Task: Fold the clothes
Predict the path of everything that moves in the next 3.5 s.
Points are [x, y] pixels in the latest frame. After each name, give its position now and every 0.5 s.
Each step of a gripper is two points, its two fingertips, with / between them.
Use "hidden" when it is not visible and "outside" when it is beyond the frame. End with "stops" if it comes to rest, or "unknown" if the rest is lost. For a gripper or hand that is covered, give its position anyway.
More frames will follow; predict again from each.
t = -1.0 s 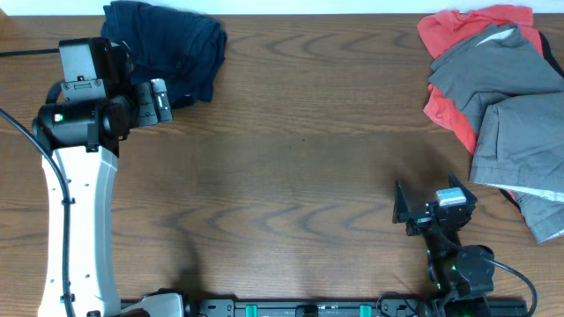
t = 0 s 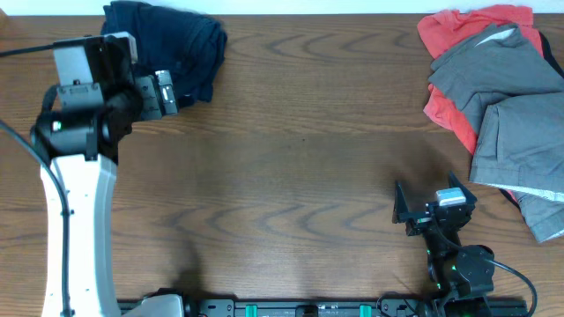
robot's left gripper: [118, 91]/[169, 85] [135, 104]/[188, 107] [147, 152]/[197, 159] [154, 170]/[203, 176] [160, 175]/[207, 181] stops

